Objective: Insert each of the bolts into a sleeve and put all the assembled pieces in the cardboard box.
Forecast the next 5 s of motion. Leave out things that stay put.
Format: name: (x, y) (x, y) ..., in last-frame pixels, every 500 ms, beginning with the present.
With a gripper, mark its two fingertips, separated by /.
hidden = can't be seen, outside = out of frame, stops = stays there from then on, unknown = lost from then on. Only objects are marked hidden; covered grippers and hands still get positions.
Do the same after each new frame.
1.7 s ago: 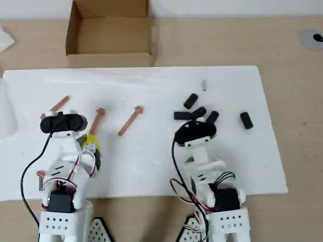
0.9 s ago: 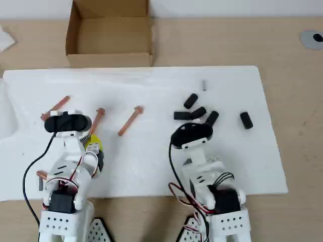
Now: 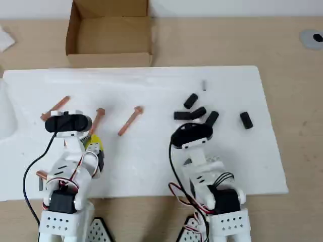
left gripper: (91, 135)/(94, 134) (83, 135)/(93, 133) (75, 135)/(93, 132) (64, 128)/(89, 124) (64, 130)/(89, 125) (61, 126)/(85, 115) (63, 121)/(82, 104) (74, 120)/(93, 105) (87, 116)/(106, 105) (88, 116)/(106, 105) (92, 119)/(109, 109)
right gripper: (188, 126)/(191, 125) (189, 130)/(195, 128) (191, 134)/(199, 132) (195, 127)/(211, 121) (196, 127)/(212, 118) (195, 122)/(210, 111) (202, 117)/(217, 106) (208, 119)/(223, 108) stops

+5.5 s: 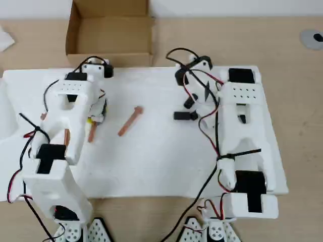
orange bolt: (94, 126) (83, 117) (81, 121) (81, 125) (81, 127) (81, 128) (81, 128) (81, 129) (81, 131) (79, 127) (75, 118)
black sleeve: (182, 115) (182, 115) (182, 115) (182, 115) (182, 115) (182, 115) hidden hidden (178, 124) hidden hidden
left gripper: (92, 120)/(98, 119) (80, 109)/(87, 108) (78, 113)/(85, 113) (78, 119)/(84, 119) (78, 122)/(85, 121) (78, 122)/(85, 122) (78, 122)/(85, 122) (78, 123)/(85, 123) (78, 125)/(85, 125) (76, 122)/(83, 121) (72, 115)/(79, 114)
right gripper: (208, 121)/(223, 110) (201, 116)/(212, 101) (193, 116)/(201, 98) (185, 116)/(190, 98) (181, 117)/(185, 100) (182, 119)/(186, 102) (183, 122)/(188, 105) (183, 126)/(187, 111) (183, 127)/(184, 117) (182, 124)/(183, 115) (180, 108)/(184, 100)

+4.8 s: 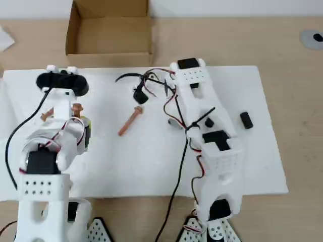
orange bolt: (77, 120) (74, 117) (80, 114) (95, 109) (109, 103) (113, 101) (115, 100) (115, 97) (118, 98) (120, 104) (125, 112)
left gripper: (74, 117)/(81, 116) (71, 115)/(79, 113) (77, 112)/(84, 110) (90, 106)/(98, 103) (103, 99)/(112, 97) (107, 97)/(116, 94) (109, 95)/(118, 92) (108, 93)/(118, 90) (111, 94)/(120, 91) (114, 99)/(122, 97) (119, 108)/(128, 105)
right gripper: (180, 124)/(181, 114) (177, 89)/(183, 82) (168, 80)/(176, 74) (157, 97)/(165, 92) (146, 115)/(154, 109) (141, 120)/(149, 115) (138, 122)/(146, 117) (139, 122)/(147, 117) (134, 125)/(142, 120) stops

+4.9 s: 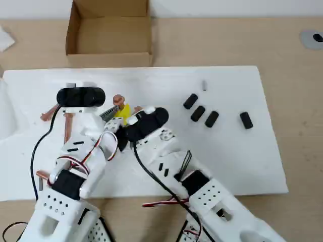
orange bolt: (124, 110) (132, 119) (144, 111) hidden hidden hidden hidden hidden (140, 37) stops
left gripper: (118, 106)/(127, 104) (123, 114)/(133, 112) (111, 116)/(126, 115) (75, 121)/(95, 114) (73, 122)/(96, 115) (81, 122)/(105, 116) (67, 120)/(90, 109) (55, 115)/(76, 101) (81, 111)/(103, 100) (111, 113)/(134, 106) (120, 116)/(141, 109)
right gripper: (134, 125)/(142, 120) (134, 126)/(142, 121) (142, 117)/(150, 112) (150, 70)/(159, 67) (143, 52)/(152, 48) (133, 42)/(141, 37) (130, 39)/(144, 30) (137, 38)/(155, 28) (164, 37)/(183, 30) (212, 41)/(232, 34) (235, 54)/(255, 45)

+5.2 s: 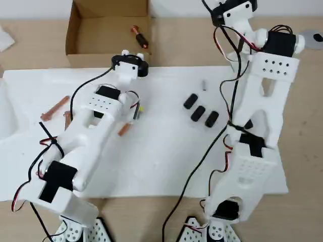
orange bolt: (131, 120) (131, 120) (131, 120) (131, 120) (131, 120) (133, 123) (125, 119) (116, 116) (110, 113) (108, 113) (107, 111)
left gripper: (120, 115)/(141, 108) (121, 116)/(142, 109) (123, 117)/(144, 110) (125, 115)/(145, 109) (127, 120)/(145, 114) (132, 118)/(139, 119) (123, 115)/(131, 115) (114, 111)/(122, 111) (109, 108)/(117, 108) (107, 105)/(117, 105) (107, 105)/(116, 105)
right gripper: (236, 60)/(255, 50) (236, 60)/(255, 50) (236, 60)/(255, 50) (236, 60)/(255, 50) (236, 60)/(255, 50) (236, 60)/(255, 50) (240, 79)/(257, 67) (245, 98)/(258, 83) (248, 112)/(258, 95) (249, 120)/(258, 103) (245, 119)/(253, 103)

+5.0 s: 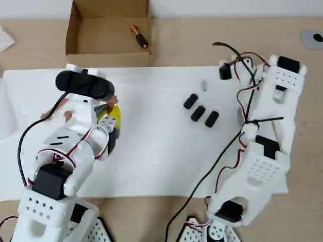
orange bolt: (107, 111) (107, 111) (107, 111) (106, 114) (105, 114) (104, 112) (100, 112) (94, 99) (121, 93) (127, 101) (128, 111)
black sleeve: hidden hidden hidden hidden hidden (262, 73) (242, 75) (175, 110) (149, 129) (141, 136) (142, 136)
left gripper: (107, 105)/(116, 105) (107, 105)/(116, 105) (107, 105)/(116, 105) (106, 107)/(114, 108) (105, 108)/(113, 109) (104, 106)/(113, 107) (98, 106)/(106, 106) (85, 91)/(92, 87) (115, 87)/(124, 85) (122, 96)/(132, 95) (123, 108)/(133, 107)
right gripper: (245, 119)/(253, 103) (239, 125)/(247, 109) (238, 125)/(244, 113) (238, 125)/(241, 115) (247, 108)/(253, 100) (263, 79)/(273, 74) (237, 83)/(248, 82) (170, 115)/(180, 112) (145, 134)/(154, 128) (137, 141)/(147, 135) (138, 141)/(147, 135)

